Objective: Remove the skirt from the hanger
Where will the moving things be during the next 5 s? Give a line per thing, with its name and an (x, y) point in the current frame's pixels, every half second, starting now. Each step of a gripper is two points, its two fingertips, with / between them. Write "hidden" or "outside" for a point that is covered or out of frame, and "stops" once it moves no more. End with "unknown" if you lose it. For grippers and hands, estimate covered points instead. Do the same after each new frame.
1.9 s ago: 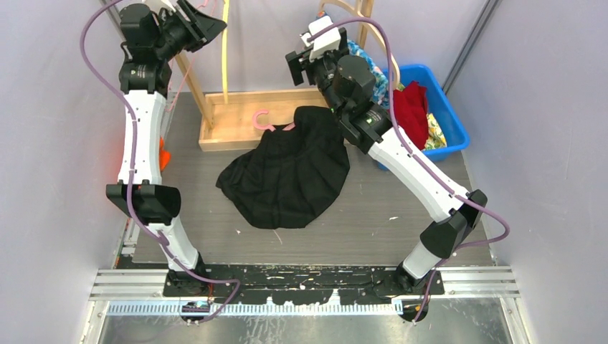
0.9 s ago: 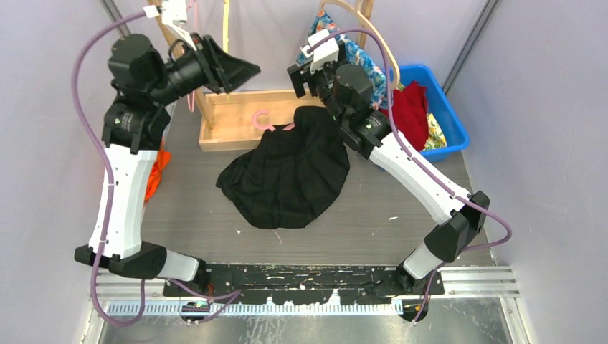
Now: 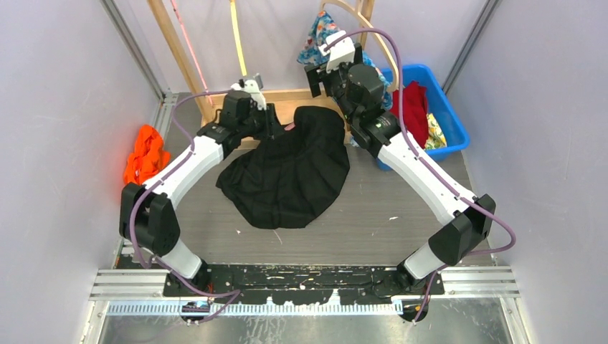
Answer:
black skirt: (288, 171) (288, 171) (288, 171) (288, 171) (288, 171) (288, 171) (292, 173) (301, 179) (302, 181) (265, 181) (259, 191)
pink plastic hanger: (283, 136) (283, 136) (283, 136) (283, 136) (283, 136) (284, 136) (286, 140) (288, 151) (286, 147) (261, 142) hidden
yellow hanger: (237, 46) (263, 44) (263, 41) (263, 44) (255, 45) (254, 46) (256, 48) (258, 47) (253, 46) (247, 47) (259, 48)
robot's left gripper: (277, 132)/(285, 132) (286, 166)/(296, 170) (272, 160)/(283, 163) (265, 128)/(276, 128) (266, 126)/(276, 126) (268, 136)/(278, 136) (277, 137)/(287, 137) (280, 165)/(288, 166) (282, 160)/(285, 160) (250, 144)/(253, 146) (252, 168)/(255, 169)
robot's right gripper: (311, 70)/(340, 57) (315, 73)/(343, 60) (318, 76)/(348, 64) (327, 73)/(357, 63) (331, 72)/(361, 62) (330, 72)/(360, 62) (330, 74)/(359, 64) (329, 74)/(359, 64) (328, 77)/(356, 68) (322, 118)/(344, 110) (306, 131)/(332, 117)

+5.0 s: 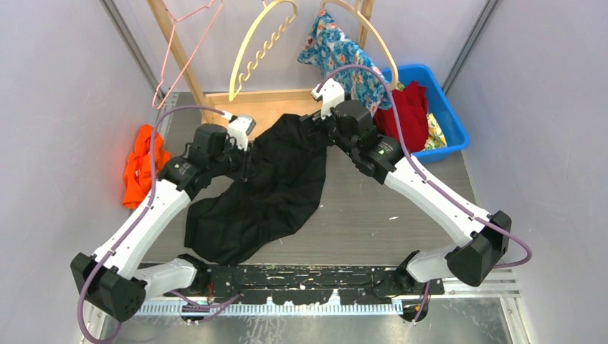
black skirt: (258, 192) (252, 187) (262, 163) (260, 148) (268, 172) (275, 165) (270, 166) (260, 182) (261, 175) (261, 157) (263, 156)
pink plastic hanger: hidden (267, 181) (259, 141) (257, 134) (265, 145) (269, 136) (271, 136) (264, 155) (268, 148) (266, 132) (266, 129)
robot's left gripper: (252, 168)/(258, 171) (256, 199)/(263, 200) (245, 156)/(247, 157) (240, 147)/(242, 148) (251, 160)/(252, 161) (258, 156)/(260, 157) (251, 159)/(253, 161) (245, 175)/(246, 176) (251, 167)/(253, 168) (251, 149)/(253, 150) (243, 149)/(244, 150)
robot's right gripper: (306, 131)/(333, 116) (308, 130)/(335, 114) (305, 130)/(330, 115) (302, 121)/(329, 105) (275, 119)/(302, 100) (270, 135)/(292, 117) (292, 117)/(292, 117) (339, 85)/(341, 85) (286, 119)/(297, 112) (276, 126)/(286, 121) (290, 119)/(290, 119)

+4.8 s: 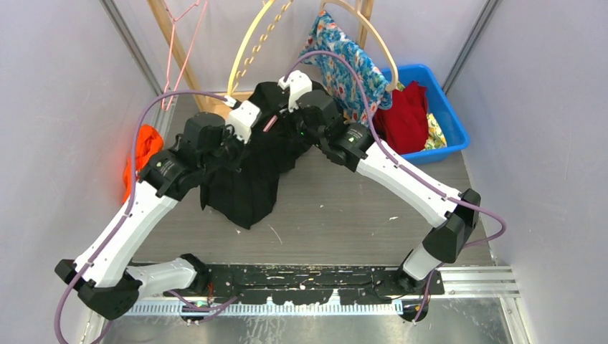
black skirt: (261, 155) (267, 160) (271, 155) (268, 158) (257, 174) (253, 175) (252, 171) (252, 168) (252, 167) (250, 168) (249, 172)
pink plastic hanger: (265, 129) (267, 129) (269, 127) (270, 126) (260, 137) (257, 130) (257, 118) (259, 110) (259, 107) (258, 102) (256, 97)
robot's left gripper: (246, 149)/(248, 150) (244, 155)/(246, 156) (252, 151)/(254, 153) (251, 151)/(253, 152) (239, 157)/(241, 158) (238, 159)/(240, 160) (237, 142)/(239, 144) (240, 133)/(242, 134) (239, 131)/(242, 133) (236, 130)/(238, 131) (235, 137)/(237, 138)
robot's right gripper: (284, 123)/(291, 120) (293, 113)/(293, 113) (300, 100)/(300, 100) (298, 100)/(298, 100) (346, 97)/(357, 93) (319, 83)/(329, 80) (285, 102)/(294, 102) (277, 95)/(286, 95) (261, 93)/(271, 94) (253, 95)/(264, 96) (248, 94)/(251, 95)

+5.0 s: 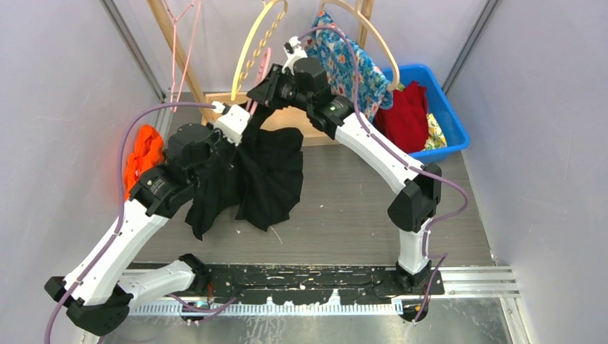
black skirt: (249, 172) (258, 174) (266, 181) (265, 181) (255, 168) (258, 163) (254, 163) (250, 164) stops
pink plastic hanger: (256, 97) (268, 91) (286, 93) (313, 76) (331, 67) (326, 65) (321, 77) (320, 79) (320, 77) (325, 79) (331, 83)
robot's left gripper: (235, 137)/(237, 138) (244, 142)/(246, 143) (249, 161)/(254, 163) (247, 173)/(248, 173) (244, 118)/(246, 119) (249, 102)/(250, 103) (241, 104)/(243, 105) (237, 107)/(238, 108) stops
robot's right gripper: (250, 94)/(253, 95) (267, 89)/(271, 89) (277, 90)/(281, 89) (309, 54)/(310, 54) (333, 39)/(335, 39) (332, 40)/(334, 40) (322, 59)/(324, 59) (313, 62)/(315, 62) (323, 54)/(324, 54) (326, 62)/(329, 62) (324, 78)/(337, 76)

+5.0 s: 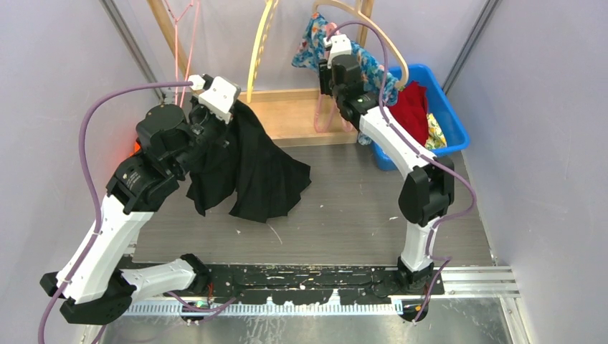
black skirt: (246, 165) (256, 162) (280, 157) (282, 154) (283, 153) (291, 151) (336, 96) (404, 78) (427, 78) stops
pink plastic hanger: (332, 84) (344, 100) (353, 123) (351, 122) (349, 121) (349, 121) (347, 128) (337, 129) (333, 131) stops
yellow hanger: (260, 46) (263, 46) (260, 46) (260, 46) (259, 45) (259, 43) (260, 43) (260, 45) (264, 45) (269, 43) (273, 42)
robot's left gripper: (235, 106)/(236, 107) (255, 103)/(256, 104) (276, 92)/(278, 93) (297, 93)/(298, 94) (271, 108)/(272, 109) (271, 127)/(273, 128) (257, 163)/(270, 175) (274, 165)/(284, 174) (292, 146)/(300, 155) (287, 153)/(294, 162) (285, 155)/(292, 163)
robot's right gripper: (324, 78)/(338, 76) (330, 69)/(348, 62) (291, 132)/(303, 118) (290, 142)/(304, 124) (286, 123)/(286, 123) (304, 97)/(304, 97) (373, 31)/(373, 31) outside outside (474, 17)/(474, 17) (450, 29)/(450, 29)

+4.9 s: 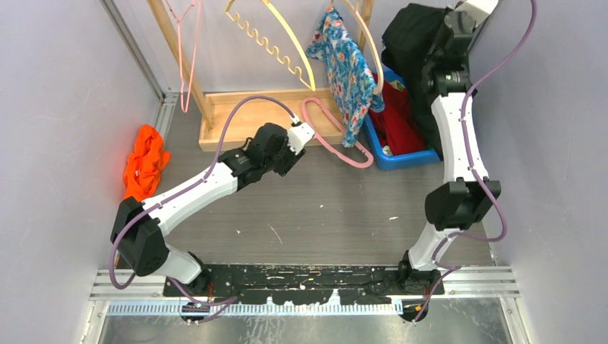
black skirt: (429, 74) (420, 105) (418, 113) stops
yellow hanger: (273, 42) (272, 43) (271, 44) (269, 45) (268, 46) (265, 46) (263, 46) (261, 45) stops
blue floral garment: (347, 73) (343, 72) (343, 72) (344, 73) (346, 73) (346, 73) (346, 73) (339, 77) (332, 81) (336, 74) (340, 67)
curved wooden hanger: (361, 41) (358, 41) (358, 41) (358, 41) (359, 41) (360, 41) (360, 41) (349, 42) (336, 44) (345, 44) (353, 44)
robot's left gripper: (285, 154)/(292, 162) (281, 159)/(289, 167) (282, 160)/(289, 168) (281, 159)/(289, 167) (278, 159)/(287, 168) (278, 162)/(287, 170) (277, 158)/(294, 174) (276, 140)/(300, 160) (273, 145)/(296, 165) (274, 123)/(299, 145) (275, 119)/(300, 141)
robot's right gripper: (453, 19)/(453, 19) (435, 98)/(435, 98) (412, 131)/(412, 131) (418, 103)/(433, 112) (396, 95)/(413, 96) (403, 91)/(424, 92) (397, 47)/(419, 47) (359, 30)/(381, 27) (348, 19)/(373, 16) (351, 9)/(378, 7) (340, 20)/(363, 19)

